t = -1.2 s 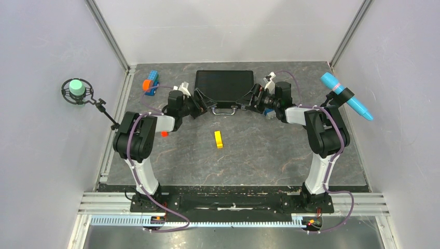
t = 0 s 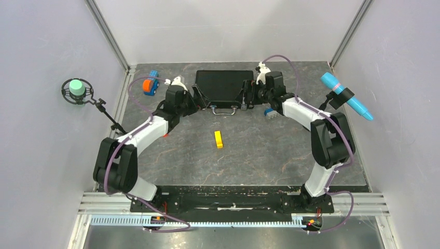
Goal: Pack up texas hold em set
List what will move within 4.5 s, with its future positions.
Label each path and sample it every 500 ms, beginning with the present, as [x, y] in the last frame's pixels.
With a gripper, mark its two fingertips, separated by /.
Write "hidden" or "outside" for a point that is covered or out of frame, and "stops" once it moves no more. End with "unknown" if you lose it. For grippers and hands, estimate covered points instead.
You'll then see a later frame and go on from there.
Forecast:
robot's left gripper: [194, 107]/[209, 100] [176, 112]/[193, 105] [163, 120]/[181, 114] stops
robot's right gripper: [237, 99]/[252, 98] [246, 100]/[263, 97] [204, 107]/[217, 105] [191, 107]/[201, 106] [188, 107]/[199, 106] [190, 112]/[202, 110] [193, 113]/[206, 111] [199, 114]/[212, 112] [228, 115]/[245, 109] [263, 134]/[283, 132]

